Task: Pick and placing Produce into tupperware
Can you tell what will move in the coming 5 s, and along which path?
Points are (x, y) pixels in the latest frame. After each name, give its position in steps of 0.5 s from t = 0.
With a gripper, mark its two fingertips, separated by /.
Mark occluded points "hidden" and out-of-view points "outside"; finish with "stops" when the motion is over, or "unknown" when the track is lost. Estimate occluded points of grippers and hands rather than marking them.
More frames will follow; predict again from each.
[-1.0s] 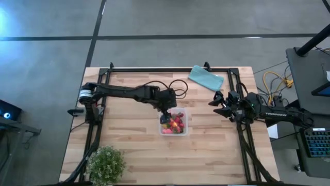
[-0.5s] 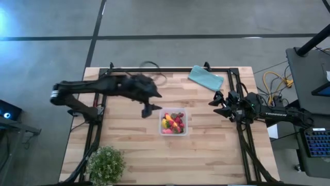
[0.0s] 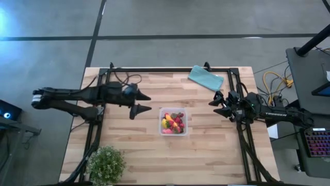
robot's left gripper: (150, 98)/(150, 107) (140, 95)/(140, 102) (134, 97)/(134, 104) (132, 100)/(132, 106) (130, 99)/(132, 106) (132, 100)/(133, 108) stops

